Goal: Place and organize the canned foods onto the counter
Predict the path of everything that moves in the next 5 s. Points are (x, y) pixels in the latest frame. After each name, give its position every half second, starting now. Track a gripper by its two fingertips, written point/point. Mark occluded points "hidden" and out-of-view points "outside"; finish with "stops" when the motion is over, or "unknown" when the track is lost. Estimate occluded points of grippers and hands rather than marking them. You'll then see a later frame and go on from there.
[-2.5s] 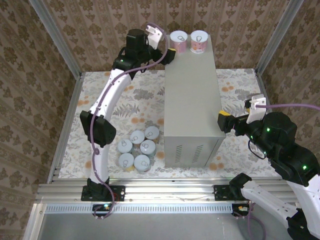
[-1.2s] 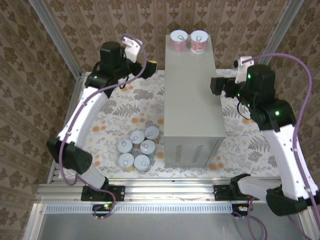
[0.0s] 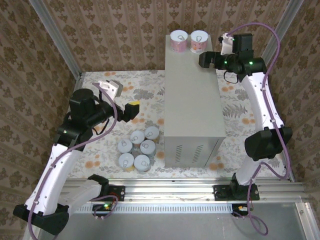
robot's left gripper: (121, 91)/(138, 102) (121, 93)/(138, 104) (121, 94)/(138, 105) (121, 94)/(138, 105) (121, 94)/(138, 105) (121, 94)/(138, 105) (121, 94)/(138, 105) (121, 95)/(138, 105) (120, 95)/(137, 106) (116, 119)/(133, 123) (114, 140)/(132, 139)
robot's right gripper: (201, 59)/(219, 60) (200, 57)/(217, 58) (200, 56)/(216, 57) (199, 55)/(216, 56) (199, 54)/(215, 55) (198, 53)/(215, 55) (198, 53)/(215, 54) (198, 53)/(214, 54) (200, 64)/(218, 64) (191, 90)/(212, 79) (180, 110)/(198, 94)

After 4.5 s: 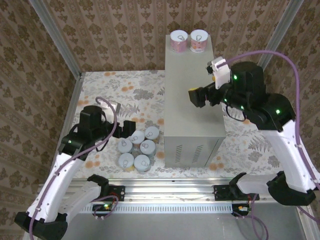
light blue can: (126, 148) (126, 148) (126, 148) (125, 148) (121, 144) hidden hidden (131, 114) (130, 125) (129, 121) (130, 114)
robot's left gripper: (116, 118)/(134, 123) (114, 140)/(132, 139) (117, 147)/(136, 147) (116, 150)/(134, 149) (116, 147)/(129, 145) (105, 125)/(120, 125) (109, 108)/(123, 112) (126, 110)/(134, 117) (130, 113)/(136, 123) (128, 109)/(135, 119) (128, 102)/(135, 111)
robot's right gripper: (192, 90)/(212, 78) (180, 110)/(198, 94) (178, 111)/(196, 94) (178, 110)/(196, 93) (176, 110)/(194, 93) (170, 106)/(186, 88) (161, 110)/(174, 89) (156, 129)/(160, 104) (145, 136)/(148, 111) (137, 134)/(143, 110) (130, 129)/(139, 109)

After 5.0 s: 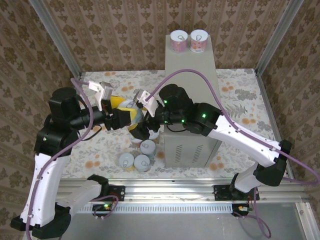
light blue can: (130, 114) (130, 112) (137, 110) (138, 109) (142, 107) (151, 101) (163, 92) (174, 84) (181, 79) stops
robot's left gripper: (128, 102)/(135, 111) (128, 100)/(135, 108) (133, 98)/(139, 110) (136, 99)/(143, 113) (142, 101)/(148, 111) (153, 89)/(160, 98) (171, 74)/(181, 84) (178, 72)/(188, 83) (173, 72)/(185, 86) (170, 74)/(183, 88) (174, 74)/(185, 86)
robot's right gripper: (129, 129)/(139, 109) (129, 125)/(136, 111) (135, 124)/(142, 111) (137, 124)/(144, 111) (138, 123)/(145, 110) (168, 115)/(183, 97) (210, 119)/(230, 104) (213, 121)/(233, 108) (209, 120)/(230, 107) (204, 119)/(225, 105) (204, 119)/(225, 106)

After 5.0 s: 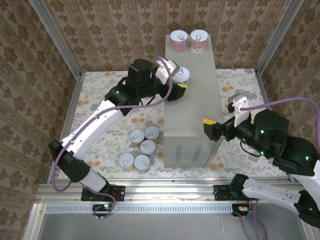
light blue can: (181, 79) (180, 67) (180, 59) (181, 56) stops
robot's left gripper: (174, 74)/(185, 86) (172, 63)/(183, 73) (174, 56)/(184, 65) (174, 54)/(185, 63) (174, 53)/(185, 61) (172, 54)/(185, 65) (158, 67)/(173, 79) (132, 103)/(149, 112) (120, 135)/(138, 136) (118, 145)/(136, 145) (125, 139)/(142, 141)
robot's right gripper: (204, 119)/(225, 106) (204, 119)/(225, 105) (204, 118)/(225, 105) (205, 117)/(225, 105) (204, 114)/(226, 102) (204, 114)/(225, 102) (202, 114)/(223, 102) (188, 113)/(207, 99) (177, 115)/(194, 100) stops

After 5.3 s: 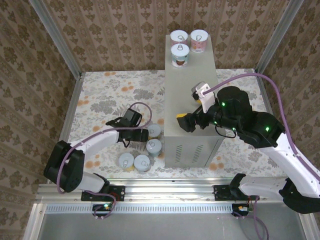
orange can: (138, 137) (135, 136) (133, 128) (136, 120) (141, 120) (143, 122) (144, 123) (144, 123) (147, 121) (158, 118) (171, 114)
robot's left gripper: (129, 134)/(144, 136) (129, 134)/(142, 136) (125, 123)/(137, 126) (130, 117)/(140, 122) (135, 114)/(141, 124) (137, 116)/(140, 128) (137, 117)/(140, 129) (138, 117)/(141, 129) (140, 115)/(142, 127) (154, 110)/(155, 123) (169, 104)/(170, 117)
robot's right gripper: (178, 115)/(195, 100) (174, 116)/(189, 99) (159, 125)/(170, 105) (155, 130)/(166, 110) (159, 139)/(168, 116) (157, 138)/(165, 115) (145, 138)/(154, 115) (141, 138)/(148, 115) (142, 135)/(147, 117) (152, 130)/(160, 115) (163, 125)/(173, 111)

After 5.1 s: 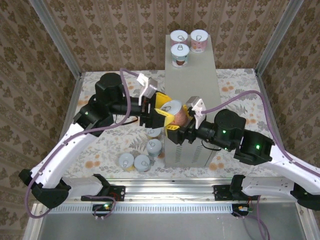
orange can: (174, 113) (180, 109) (186, 105) (191, 101) (192, 99) (197, 89) (198, 72) (199, 61) (199, 61) (199, 60) (199, 57)
robot's left gripper: (172, 104)/(173, 116) (185, 94)/(192, 108) (190, 91)/(197, 106) (180, 83)/(191, 105) (148, 86)/(161, 106) (142, 91)/(155, 110) (144, 91)/(157, 110) (144, 90)/(156, 108) (144, 91)/(157, 109) stops
robot's right gripper: (165, 125)/(178, 110) (215, 125)/(234, 112) (203, 124)/(224, 110) (195, 120)/(216, 105) (184, 108)/(206, 97) (192, 92)/(207, 88) (197, 72)/(211, 69) (191, 65)/(207, 61) (192, 72)/(209, 66) (194, 70)/(208, 66) (194, 66)/(208, 62)

